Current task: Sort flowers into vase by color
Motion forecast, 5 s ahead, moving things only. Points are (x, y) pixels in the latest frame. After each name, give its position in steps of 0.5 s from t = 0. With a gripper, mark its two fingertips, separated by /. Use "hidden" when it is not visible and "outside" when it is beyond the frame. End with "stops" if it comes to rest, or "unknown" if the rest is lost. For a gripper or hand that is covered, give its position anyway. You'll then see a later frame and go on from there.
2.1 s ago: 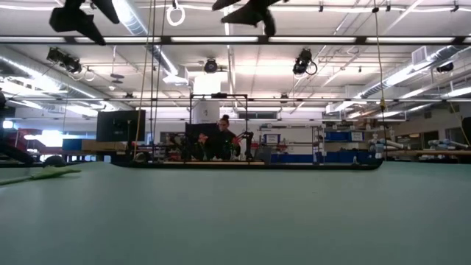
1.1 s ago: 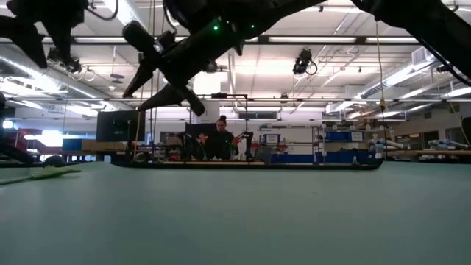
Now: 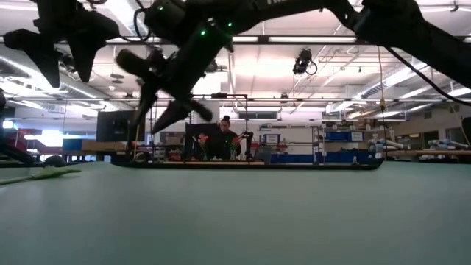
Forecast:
artificial flower with green stem: (40, 176) (40, 176) (40, 176) (51, 172) (75, 145) (120, 46) (125, 24) (135, 15) (148, 12) (132, 16) (124, 16)
robot's left gripper: (56, 87)/(84, 82) (48, 107)/(85, 100) (28, 165)/(65, 159) (38, 183)/(52, 181) (100, 153)/(101, 153) (153, 26)/(153, 26) outside outside (161, 6)/outside outside outside
robot's right gripper: (137, 123)/(153, 131) (193, 94)/(205, 99) (218, 50)/(227, 56) (235, 38)/(243, 44) (231, 39)/(238, 46) outside/(193, 9) outside outside outside outside outside

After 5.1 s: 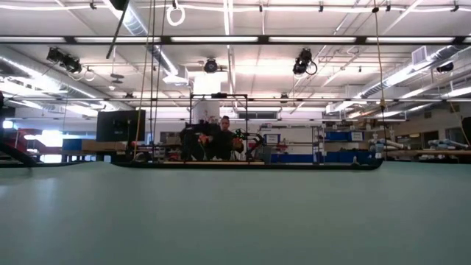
artificial flower with green stem: (123, 16) (138, 19) (142, 21) (141, 21) (133, 13) hidden hidden hidden hidden hidden hidden

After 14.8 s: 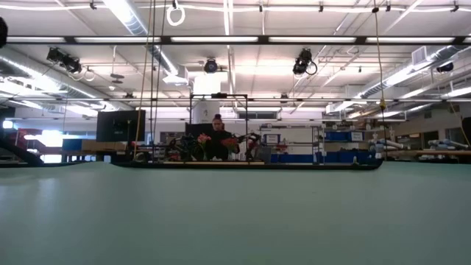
robot's left gripper: outside outside outside outside outside (125, 17)/(117, 9) (114, 35)/(111, 33) (115, 47)/(112, 45) (110, 55)/(108, 53) (122, 82)/(121, 82) (122, 82)/(121, 82)

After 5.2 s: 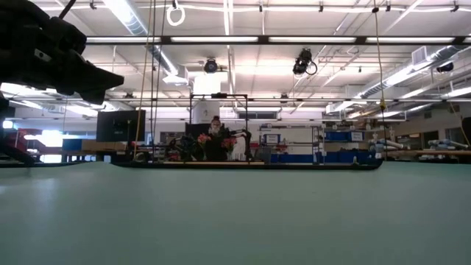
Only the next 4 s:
robot's right gripper: outside outside outside (395, 26)/(381, 39) (383, 56)/(372, 65) stops

